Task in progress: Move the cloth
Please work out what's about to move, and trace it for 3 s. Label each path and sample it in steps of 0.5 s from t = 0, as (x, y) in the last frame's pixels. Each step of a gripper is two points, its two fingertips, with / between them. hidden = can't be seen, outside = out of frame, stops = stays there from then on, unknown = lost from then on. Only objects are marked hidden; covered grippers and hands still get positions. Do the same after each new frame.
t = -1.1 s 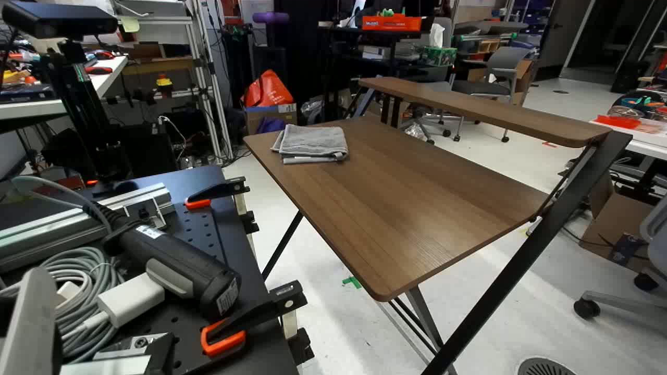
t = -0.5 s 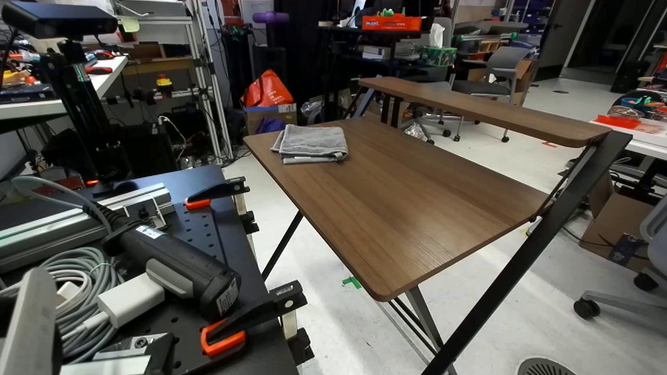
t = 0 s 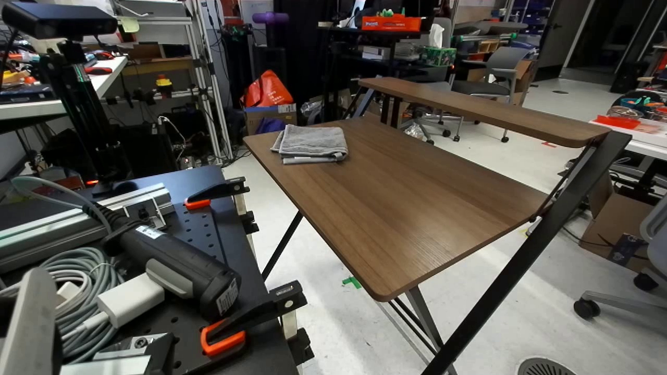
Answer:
folded grey cloth: (312, 144) (312, 144) (312, 144) (312, 144) (312, 144) (323, 147) (359, 162)
gripper: outside (287, 62)/(266, 54) (307, 113)/(291, 100) (311, 131)/(298, 116) (311, 150)/(301, 136) (322, 158)/(312, 144) (353, 172)/(342, 157)

